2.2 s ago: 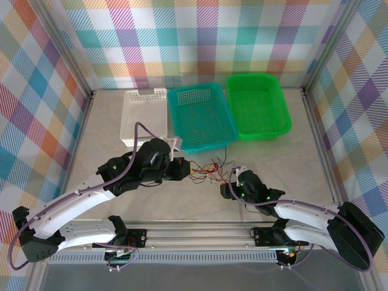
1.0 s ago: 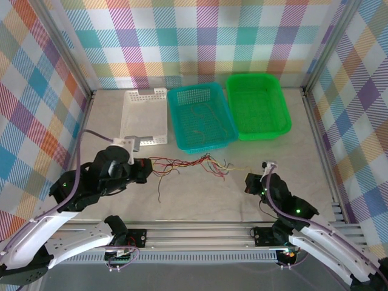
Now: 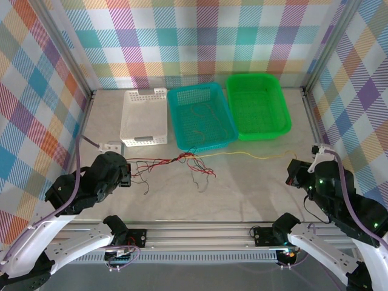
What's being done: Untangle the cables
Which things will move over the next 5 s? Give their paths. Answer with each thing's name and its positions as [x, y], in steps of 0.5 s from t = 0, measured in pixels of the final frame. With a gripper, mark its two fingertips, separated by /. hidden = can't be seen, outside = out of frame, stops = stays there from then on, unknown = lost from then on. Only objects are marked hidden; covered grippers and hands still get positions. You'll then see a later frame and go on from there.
yellow cable: [244, 153] [250, 137] [225, 124] [211, 107] [208, 105] [199, 111] [196, 119] [195, 124] [194, 127] stops
red cable: [170, 162] [162, 174] [166, 180] [169, 181] stops
red cable: [179, 160] [168, 174] [171, 179] [174, 181] stops
black cable: [173, 163] [173, 171] [181, 174] [185, 175] stops
black cable: [158, 166] [161, 175] [170, 178] [173, 179] stops
robot's left gripper: [124, 165]/[124, 165] [127, 165]/[127, 165] [142, 168]/[142, 168] [147, 169]/[147, 169] stops
robot's right gripper: [292, 159]/[292, 159] [306, 155]/[307, 155] [276, 140]/[276, 140] [249, 115]/[250, 115] [240, 101]/[241, 101] [228, 106]/[228, 106] [209, 120]/[210, 120] [200, 136]/[200, 135] [201, 136]/[202, 136] [199, 130]/[204, 129] [194, 108]/[208, 106]

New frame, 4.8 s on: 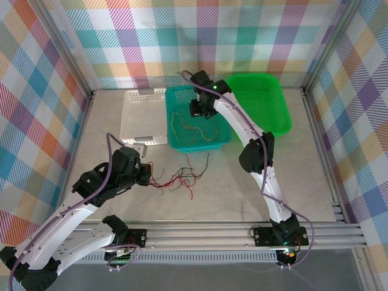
red cable: [169, 181] [169, 181] [173, 183] [174, 182] [174, 181] [183, 175] [195, 170] [213, 180] [218, 189] stops
red cable: [174, 181] [174, 181] [178, 183] [179, 183] [179, 182] [189, 176] [201, 170] [218, 180] [220, 188] stops
black cable: [185, 175] [185, 175] [186, 175] [185, 175] [183, 175] [193, 173] [204, 171] [219, 180] [220, 187] [216, 188] [215, 187]
black cable: [173, 179] [173, 179] [174, 180] [170, 182] [167, 183] [176, 178] [187, 172] [205, 182] [210, 192] [207, 193] [207, 193]
robot's left gripper: [148, 168]/[148, 168] [150, 169]/[150, 169] [159, 169]/[159, 169] [161, 167]/[161, 167] [161, 168]/[161, 168] [154, 170]/[154, 170] [155, 171]/[155, 171] [157, 172]/[162, 171] [165, 172]/[178, 171] [189, 182]/[202, 184] [203, 188]/[214, 193]
robot's right gripper: [195, 113]/[206, 112] [193, 114]/[209, 113] [192, 164]/[204, 163] [182, 173]/[192, 173] [181, 170]/[186, 171] [205, 163]/[205, 163] [239, 160]/[239, 160] [249, 161]/[249, 161] [235, 161]/[236, 161] [223, 160]/[223, 160] [220, 160]/[220, 160]

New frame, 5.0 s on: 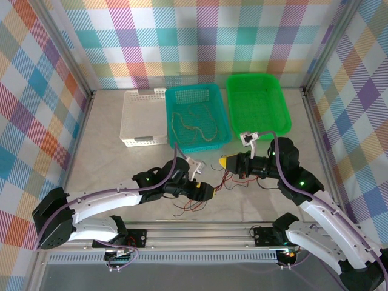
red cable: [215, 189] [216, 187] [210, 185] [209, 184] [211, 182] [221, 175] [232, 168] [248, 168] [248, 182] [240, 184] [233, 182]
red cable: [217, 187] [218, 185] [212, 180] [210, 178] [207, 174] [191, 165] [176, 156] [159, 157] [152, 159] [156, 158] [160, 156]
black cable: [215, 187] [215, 185] [213, 182] [210, 182] [206, 181] [196, 176] [186, 172] [180, 172] [171, 179] [172, 178] [175, 176]
black cable: [207, 193] [207, 193] [207, 191] [207, 190] [204, 189] [189, 183] [173, 178] [159, 178] [152, 177] [157, 176] [161, 176]
robot's left gripper: [203, 188]/[214, 193] [211, 191]/[215, 193] [210, 189]/[210, 189] [210, 187]/[210, 187] [209, 184]/[209, 184] [198, 177]/[198, 177] [173, 169]/[173, 169] [155, 168]/[155, 168] [149, 166]/[149, 166] [158, 166]/[158, 166] [160, 161]/[160, 161]
robot's right gripper: [220, 160]/[220, 160] [220, 160]/[220, 160] [223, 165]/[230, 164] [215, 175]/[219, 174] [209, 175]/[211, 174] [216, 171]/[216, 171] [240, 159]/[240, 159] [263, 157]/[263, 157] [267, 155]/[271, 155] [249, 158]/[259, 158] [226, 172]/[238, 173]

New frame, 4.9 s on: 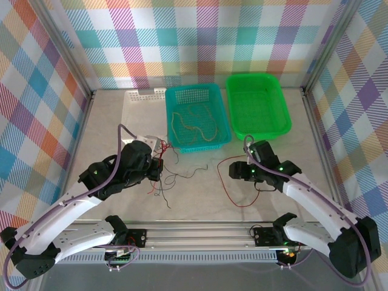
red cable: [233, 182] [233, 182] [234, 181] [239, 172] [245, 143] [247, 114] [246, 104] [245, 108] [244, 112] stops
red cable: [161, 156] [158, 156] [158, 156] [158, 156] [159, 156] [160, 157] [161, 157] [162, 157] [163, 159] [172, 162] [194, 166]
black cable: [175, 176] [173, 176] [173, 176] [173, 176] [173, 176] [173, 176] [173, 176] [173, 176] [174, 177] [181, 177] [196, 177]
black cable: [162, 176] [159, 176] [159, 176] [159, 176] [159, 176] [159, 177] [160, 178] [161, 178] [162, 179] [171, 182] [192, 185]
robot's left gripper: [160, 162]/[160, 162] [157, 163]/[157, 163] [157, 163]/[157, 163] [157, 164]/[157, 164] [158, 164]/[158, 164] [158, 164]/[158, 164] [159, 165]/[159, 165] [160, 165]/[160, 165] [160, 165]/[160, 165] [169, 169]/[169, 169] [195, 174]/[195, 174]
robot's right gripper: [231, 171]/[243, 172] [219, 176]/[230, 176] [220, 176]/[223, 176] [232, 162]/[233, 162] [240, 127]/[241, 127] [244, 93]/[244, 93] [245, 81]/[246, 82] [244, 94]/[244, 94] [242, 91]/[253, 94] [230, 102]/[247, 104] [233, 153]/[245, 153]

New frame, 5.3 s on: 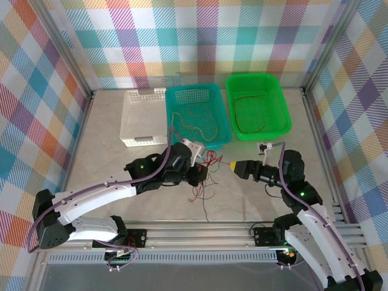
red cable: [207, 167] [214, 163] [215, 165] [218, 168] [221, 167] [219, 167] [217, 168] [208, 170] [197, 172] [180, 173] [185, 171]
black cable: [206, 179] [210, 179] [210, 179] [211, 180] [216, 181] [216, 181] [218, 182] [227, 180] [240, 180] [256, 189] [273, 185]
black cable: [204, 186] [211, 181] [213, 181] [212, 179] [209, 174] [208, 175] [205, 174] [195, 171] [190, 170] [192, 170] [197, 165]
robot's left gripper: [207, 172]/[207, 172] [215, 167]/[215, 167] [216, 164]/[216, 164] [207, 161]/[215, 163] [200, 172]/[211, 175] [205, 178]/[212, 180] [202, 172]/[202, 172] [171, 166]/[171, 166] [151, 162]/[151, 162] [135, 161]/[135, 161] [134, 163]/[134, 163]
robot's right gripper: [231, 164]/[240, 164] [216, 171]/[223, 170] [210, 173]/[215, 170] [217, 168]/[217, 168] [218, 173]/[219, 173] [216, 175]/[217, 175] [222, 175]/[222, 175] [240, 173]/[241, 173] [262, 171]/[263, 172] [275, 172]/[276, 173] [295, 163]/[295, 163]

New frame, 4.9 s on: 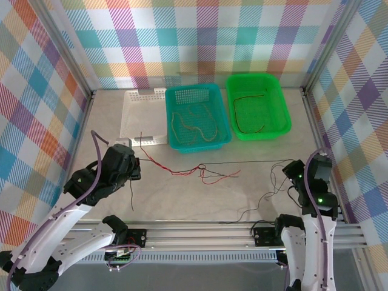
red cable: [185, 172] [187, 168] [191, 170] [220, 178] [228, 180] [227, 180] [227, 180] [227, 180] [225, 180] [223, 181] [221, 182]
black cable: [270, 189] [281, 170] [272, 148] [251, 146] [237, 156] [230, 160] [228, 161] [226, 161] [217, 160] [205, 158] [192, 156]
black cable: [197, 166] [199, 161] [202, 164] [212, 175] [215, 178] [215, 178] [215, 178] [215, 178] [213, 178] [210, 179] [207, 179]
robot's left gripper: [133, 162]/[133, 162] [136, 165]/[136, 165] [141, 168]/[141, 168] [155, 166]/[166, 166] [184, 152]/[195, 152] [210, 153]/[219, 155] [217, 154]/[222, 156] [216, 156]/[220, 157] [211, 154]/[211, 154] [189, 150]/[189, 150] [177, 150]/[177, 150]
robot's right gripper: [292, 165]/[292, 166] [301, 143]/[302, 144] [285, 122]/[285, 122] [258, 131]/[258, 131] [238, 141]/[238, 141] [227, 147]/[227, 147] [222, 150]/[222, 150] [221, 151]/[221, 151] [220, 151]/[221, 151] [221, 154]/[228, 153] [215, 164]/[223, 162]

